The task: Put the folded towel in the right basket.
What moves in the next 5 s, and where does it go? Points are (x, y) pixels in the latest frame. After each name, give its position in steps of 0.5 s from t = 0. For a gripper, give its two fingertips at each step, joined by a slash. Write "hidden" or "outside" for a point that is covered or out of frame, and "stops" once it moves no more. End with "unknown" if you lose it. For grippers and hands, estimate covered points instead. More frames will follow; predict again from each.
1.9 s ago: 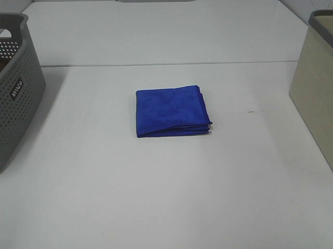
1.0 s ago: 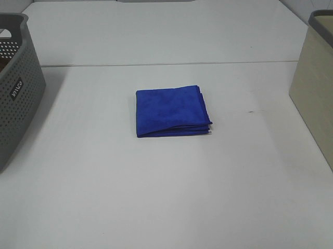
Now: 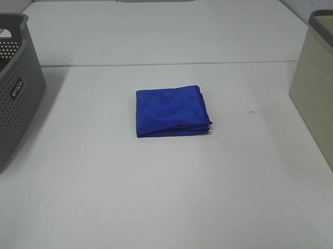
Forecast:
folded blue towel: (172, 112) (172, 112) (172, 112) (172, 112) (172, 112) (172, 112) (172, 112) (172, 112) (172, 112) (172, 112) (161, 114)
black robot gripper: outside outside outside outside outside outside (248, 44)/(290, 59) (201, 79)/(233, 91) (198, 95)/(227, 106) (189, 99)/(215, 110) (174, 106)/(196, 114)

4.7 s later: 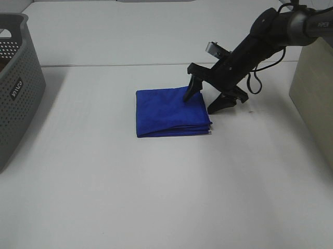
folded blue towel: (172, 112) (152, 115) (159, 89) (185, 50) hidden hidden hidden hidden hidden hidden hidden
black robot gripper: (185, 101)/(209, 113) (165, 111)/(184, 115) (166, 83)/(177, 83) (182, 37)/(187, 37) outside outside outside outside outside outside outside

